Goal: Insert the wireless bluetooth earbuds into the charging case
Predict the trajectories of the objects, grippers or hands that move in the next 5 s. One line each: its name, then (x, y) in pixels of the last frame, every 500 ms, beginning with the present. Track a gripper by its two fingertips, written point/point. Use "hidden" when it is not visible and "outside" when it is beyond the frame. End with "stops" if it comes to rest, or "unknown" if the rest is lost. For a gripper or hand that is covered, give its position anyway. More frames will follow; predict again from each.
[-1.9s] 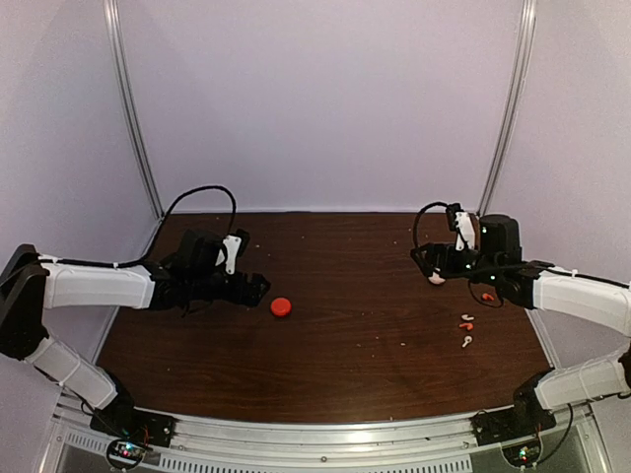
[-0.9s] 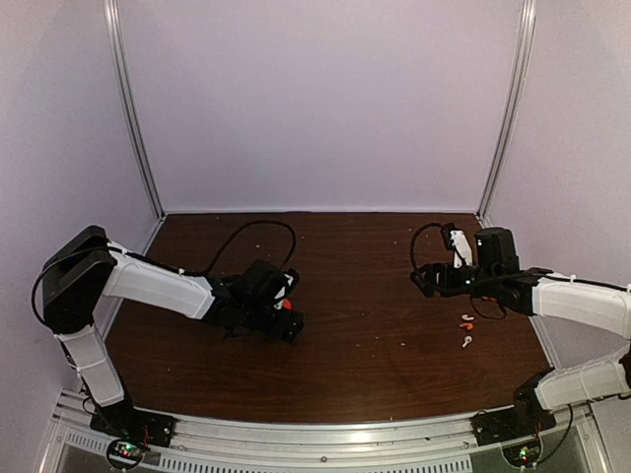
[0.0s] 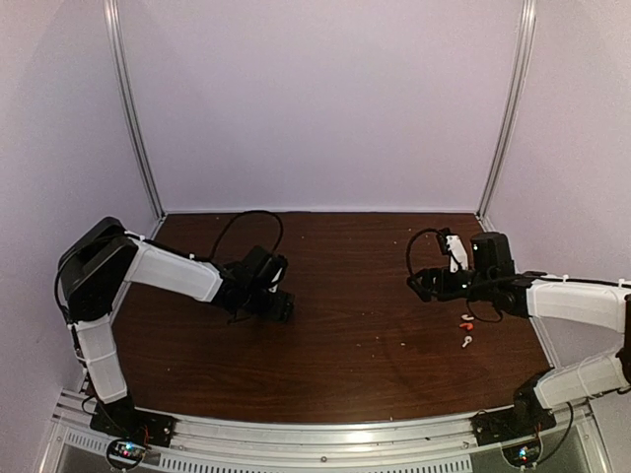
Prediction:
red charging case: hidden hidden (295, 301) (314, 318) (326, 323) hidden hidden (329, 321) stops
robot's left gripper: (267, 302)/(292, 310) (277, 301)/(294, 307) (290, 294)/(304, 309) (311, 302)/(321, 328) (325, 307)/(333, 333) (325, 308)/(333, 334) (322, 299)/(330, 331) (331, 302)/(336, 337) (335, 303)/(339, 339) stops
robot's right gripper: (408, 282)/(436, 277) (405, 282)/(432, 278) (394, 289)/(415, 286) (366, 300)/(377, 296) (339, 328)/(347, 322) (327, 328)/(336, 321) (337, 314)/(330, 300) (341, 328)/(324, 310) (334, 333)/(321, 319) (336, 329)/(321, 317) (334, 339)/(312, 323)

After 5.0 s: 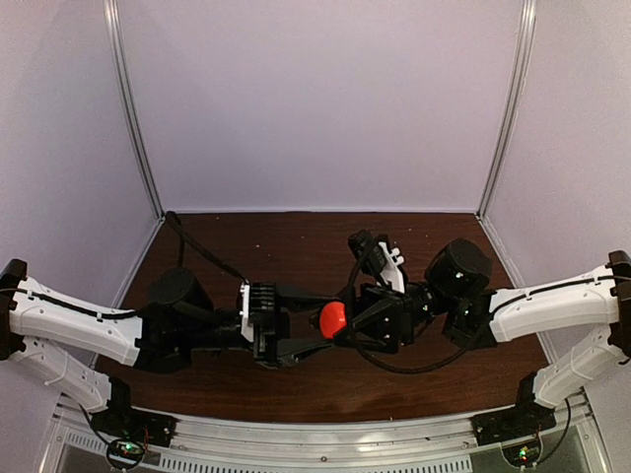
red charging case: (334, 320) (333, 320) (333, 320) (329, 311) (326, 302) stops
robot's left gripper: (337, 300)/(341, 337) (337, 299)/(339, 338) (337, 300)/(339, 340) (313, 279)/(325, 327) (298, 276)/(314, 325) (312, 282)/(324, 327) (320, 291)/(327, 322) (312, 290)/(319, 319) (311, 291)/(317, 314) (311, 288)/(319, 312) (313, 292)/(317, 306)
robot's right gripper: (334, 338)/(311, 322) (337, 334)/(312, 322) (333, 331)/(312, 322) (325, 313)/(313, 304) (311, 306)/(316, 299) (309, 313)/(317, 308) (305, 316)/(314, 310) (301, 312)/(309, 306) (300, 309)/(307, 303) (301, 307)/(307, 301) (302, 304)/(307, 300)

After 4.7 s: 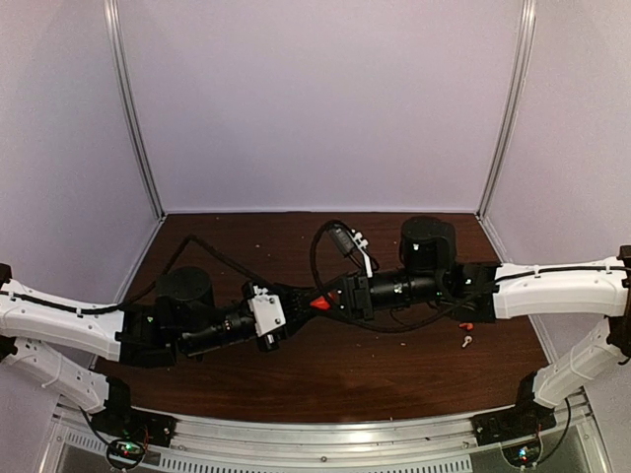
red charging case: (323, 303) (320, 304) (314, 301) (313, 301) (315, 306) (315, 303) (316, 307) (315, 309) (312, 310) (305, 310) (305, 315)
robot's left gripper: (312, 288)/(318, 309) (314, 296)/(318, 309) (309, 297)/(313, 310) (307, 291)/(309, 303) (316, 307)/(317, 319) (315, 303)/(316, 315) (320, 309)/(321, 325) (325, 309)/(326, 325) (323, 311)/(324, 323) (312, 310)/(313, 323) (318, 317)/(319, 329)
robot's right gripper: (301, 305)/(307, 300) (303, 304)/(310, 299) (335, 283)/(336, 266) (334, 314)/(333, 286) (324, 316)/(326, 295) (320, 309)/(321, 299) (324, 314)/(324, 304) (323, 317)/(324, 308) (318, 320)/(321, 293) (311, 315)/(316, 289) (306, 315)/(313, 290)

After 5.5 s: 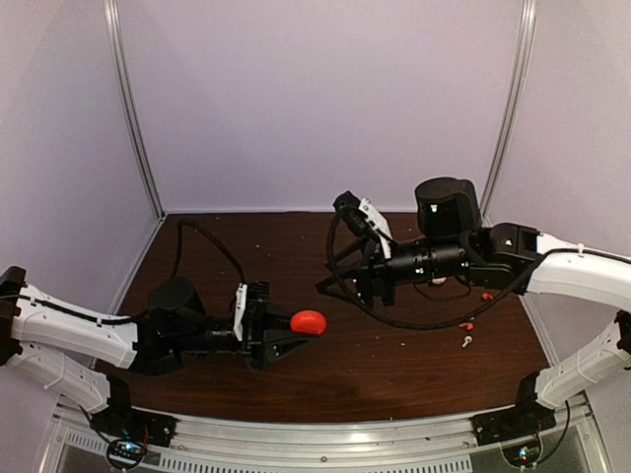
red charging case: (309, 322) (321, 328) (321, 329) (319, 328) (318, 322) (330, 316) (335, 321) (332, 320) (327, 319) (321, 316) (318, 315)
robot's left gripper: (316, 323)/(317, 334) (328, 330)/(328, 341) (328, 331)/(328, 342) (328, 329)/(328, 340) (327, 327)/(327, 338) (337, 321)/(338, 332) (341, 329)/(341, 340) (337, 328)/(337, 339) (330, 325)/(330, 336) (327, 323)/(327, 334) (323, 319)/(323, 329)
robot's right gripper: (318, 288)/(326, 268) (319, 300)/(325, 275) (323, 307)/(329, 282) (314, 333)/(320, 304) (318, 326)/(325, 299) (331, 314)/(335, 290) (333, 306)/(337, 283) (343, 296)/(345, 272) (413, 277)/(431, 273) (465, 264)/(487, 267) (472, 282)/(493, 277)

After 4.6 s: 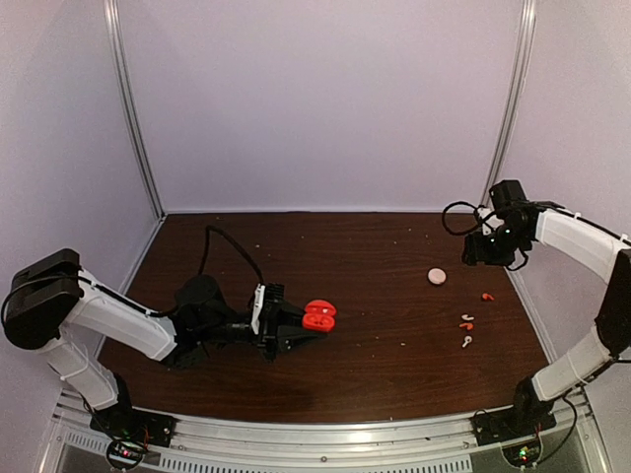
red charging case: (319, 316) (317, 315) (315, 313) (314, 312) (314, 311) (314, 311) (311, 310) (305, 307) (304, 307) (303, 307) (306, 300)
red earbud: (487, 297) (487, 297) (488, 297) (490, 296) (492, 295) (493, 295) (491, 295) (480, 291) (425, 265) (371, 243) (336, 265)
robot's left gripper: (325, 322)/(325, 333) (323, 318)/(323, 329) (322, 318)/(321, 328) (322, 318)/(321, 329) (322, 318)/(321, 329) (322, 318)/(321, 329) (317, 313)/(316, 324) (314, 314)/(313, 325) (310, 310)/(309, 322) (311, 313)/(311, 324) (316, 304)/(316, 314)
robot's right gripper: (464, 260)/(487, 261) (471, 287)/(493, 282) (475, 302)/(495, 295) (485, 299)/(498, 295) (488, 296)/(499, 293) (488, 294)/(497, 292) (487, 294)/(492, 293) (480, 292)/(484, 292) (441, 245)/(444, 245) (368, 239)/(371, 236) (322, 278)/(324, 273)

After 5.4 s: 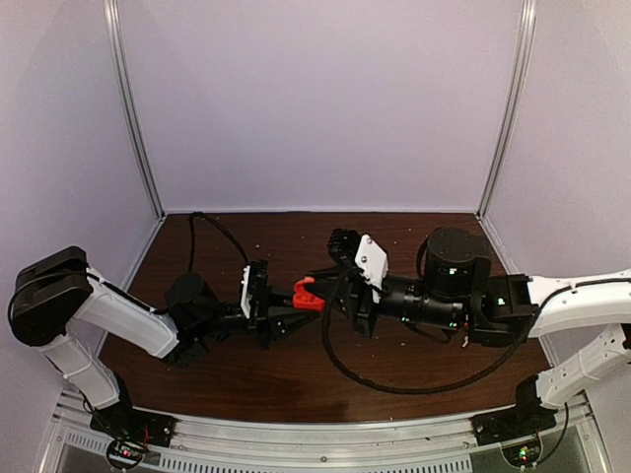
red charging case: (310, 294) (309, 290) (309, 288) (308, 287) (306, 284) (306, 281) (307, 286) (310, 295) (313, 306) stops
red earbud: (308, 283) (300, 284) (300, 284) (301, 284) (302, 283) (304, 283) (308, 285) (310, 294) (311, 305) stops
robot's left gripper: (317, 302)/(317, 312) (317, 298)/(318, 307) (316, 294)/(317, 304) (317, 295)/(318, 304) (315, 292)/(316, 301) (314, 289)/(315, 298) (315, 295)/(316, 304) (320, 305)/(318, 315) (322, 317)/(319, 328) stops
robot's right gripper: (305, 284)/(308, 278) (297, 284)/(300, 278) (299, 288)/(302, 283) (300, 285)/(303, 280) (299, 287)/(302, 282) (296, 294)/(306, 278) (295, 302)/(313, 267) (308, 307)/(322, 263) (313, 328)/(325, 279) (314, 320)/(326, 274) (313, 315)/(326, 269)

